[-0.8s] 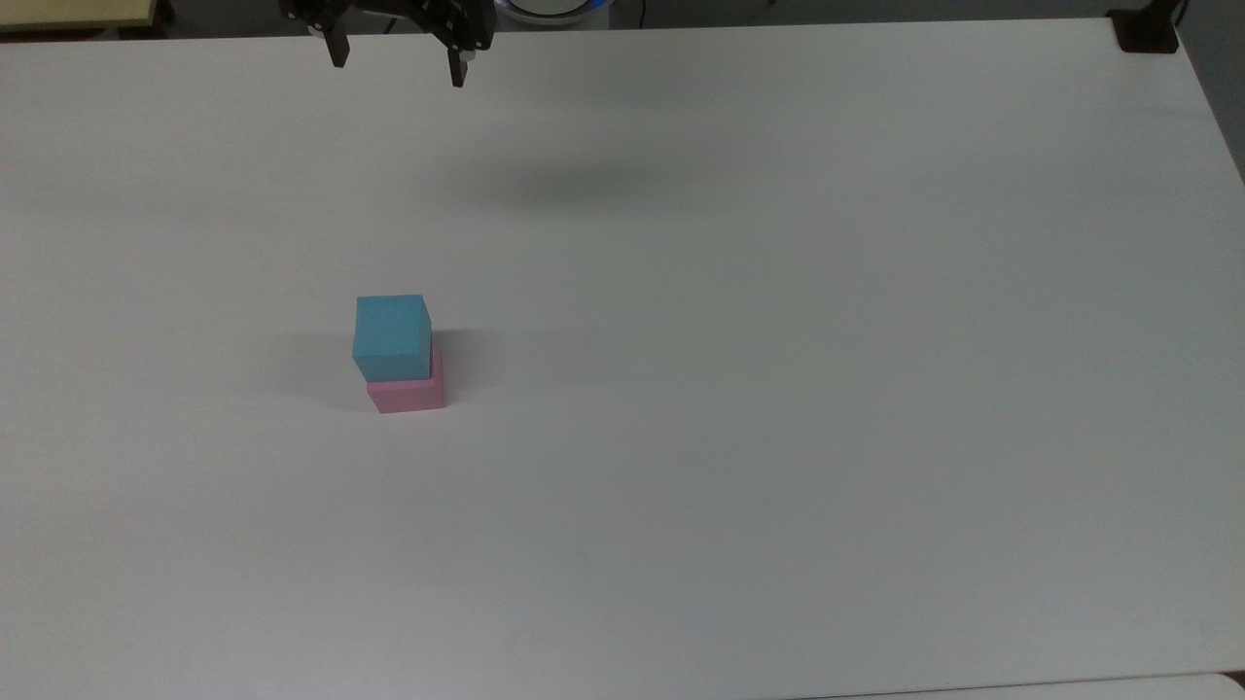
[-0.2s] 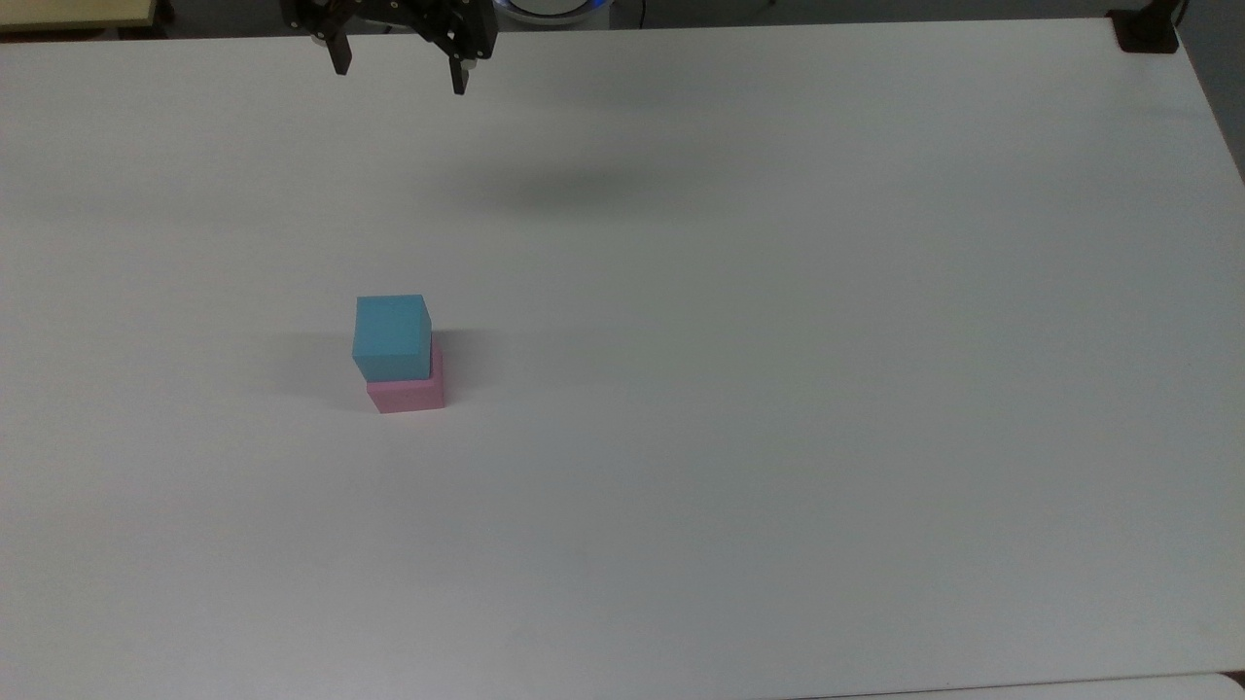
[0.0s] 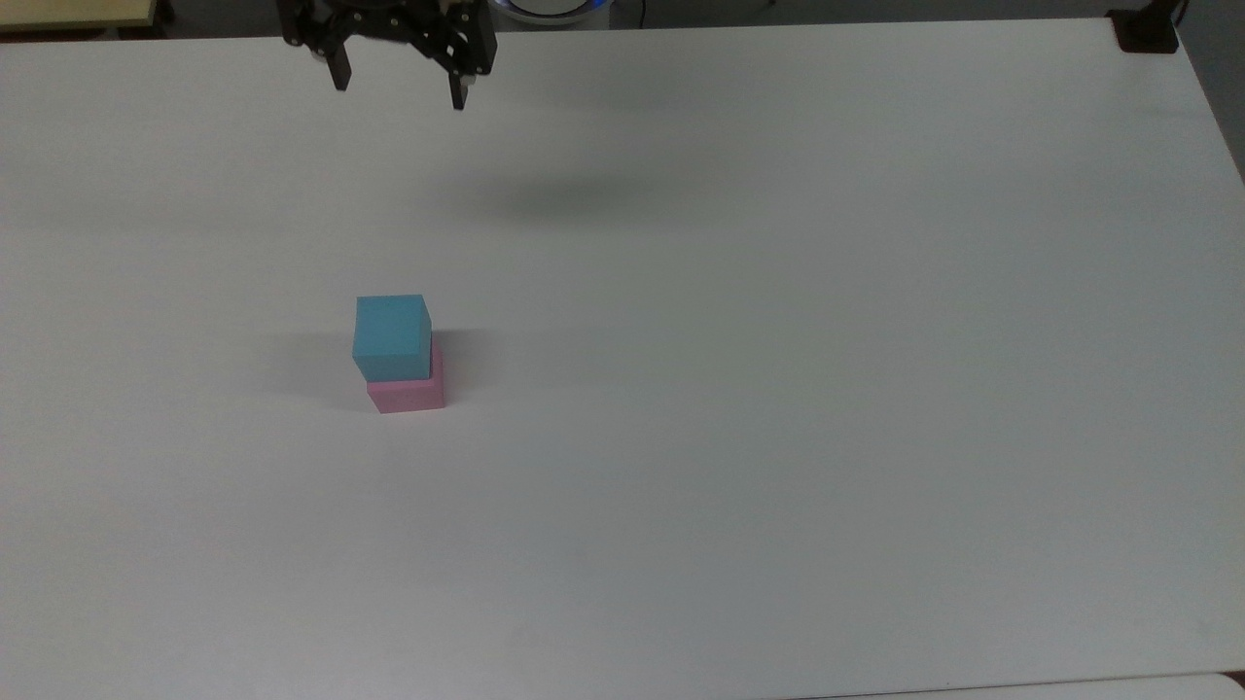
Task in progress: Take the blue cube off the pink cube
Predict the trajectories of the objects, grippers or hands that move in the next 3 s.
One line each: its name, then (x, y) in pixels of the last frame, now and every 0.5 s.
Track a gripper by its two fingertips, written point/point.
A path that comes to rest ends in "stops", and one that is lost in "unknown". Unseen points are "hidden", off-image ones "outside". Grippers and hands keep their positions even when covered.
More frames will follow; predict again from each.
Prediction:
blue cube: (393, 338) (393, 338) (393, 338) (391, 341) (406, 342) (503, 339) (562, 342)
gripper: (349, 89)/(454, 105) (337, 218)/(437, 230) (342, 302)/(436, 311) (344, 326)/(428, 334) (363, 340)/(420, 344) (483, 333)/(537, 335) (526, 335)/(611, 340)

